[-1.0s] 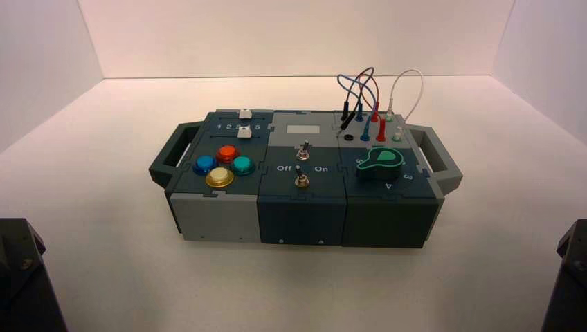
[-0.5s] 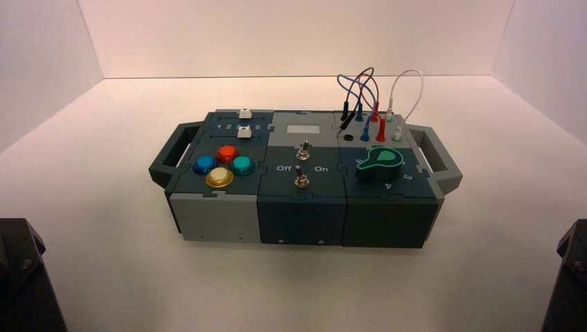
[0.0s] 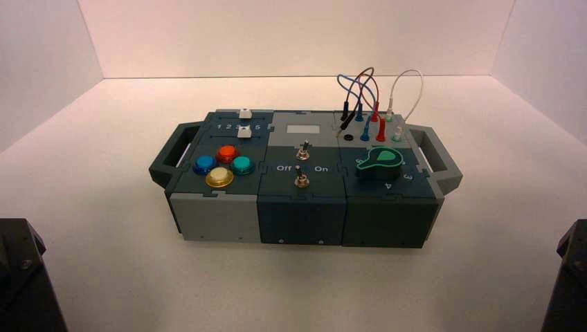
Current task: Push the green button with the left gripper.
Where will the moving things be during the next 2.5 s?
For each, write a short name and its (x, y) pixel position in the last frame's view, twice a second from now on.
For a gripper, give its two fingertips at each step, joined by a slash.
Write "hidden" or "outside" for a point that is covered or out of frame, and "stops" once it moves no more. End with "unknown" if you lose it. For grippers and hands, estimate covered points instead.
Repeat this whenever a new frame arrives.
robot's left gripper: outside outside (205, 63)/(205, 63) (244, 120)/(244, 120) (248, 147)/(248, 147) (255, 157)/(255, 157)
robot's right gripper: outside (447, 15)/(447, 15) (426, 40)/(426, 40) (416, 58)/(416, 58) stops

